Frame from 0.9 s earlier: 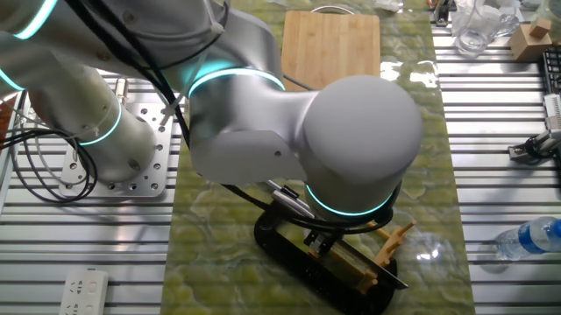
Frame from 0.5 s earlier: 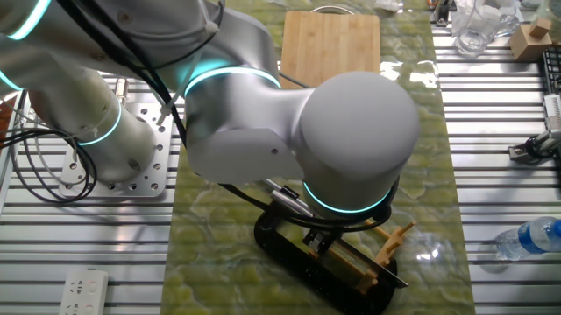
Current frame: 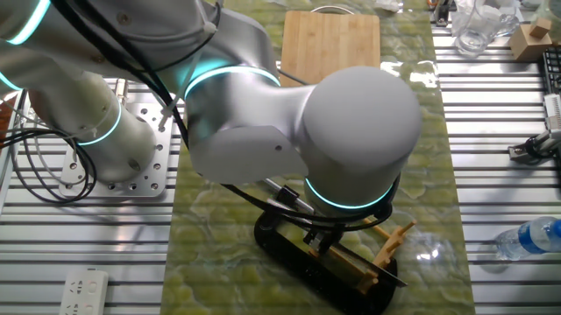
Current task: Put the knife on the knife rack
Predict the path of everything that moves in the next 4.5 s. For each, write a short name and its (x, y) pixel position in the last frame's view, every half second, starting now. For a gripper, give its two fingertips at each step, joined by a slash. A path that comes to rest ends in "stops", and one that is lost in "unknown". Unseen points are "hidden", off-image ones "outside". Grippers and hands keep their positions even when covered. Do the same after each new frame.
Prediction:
knife with silver handle: (340, 238) (338, 239) (338, 237) (338, 236) (336, 241) (334, 245) stops
gripper: (330, 235)/(335, 228) (333, 231)/(335, 229) (335, 228)/(335, 228) (335, 228)/(335, 228) (335, 229)/(335, 229) (331, 234)/(337, 226) (332, 229)/(338, 221) (345, 214)/(345, 214) (359, 196)/(359, 196) (372, 166)/(372, 166)

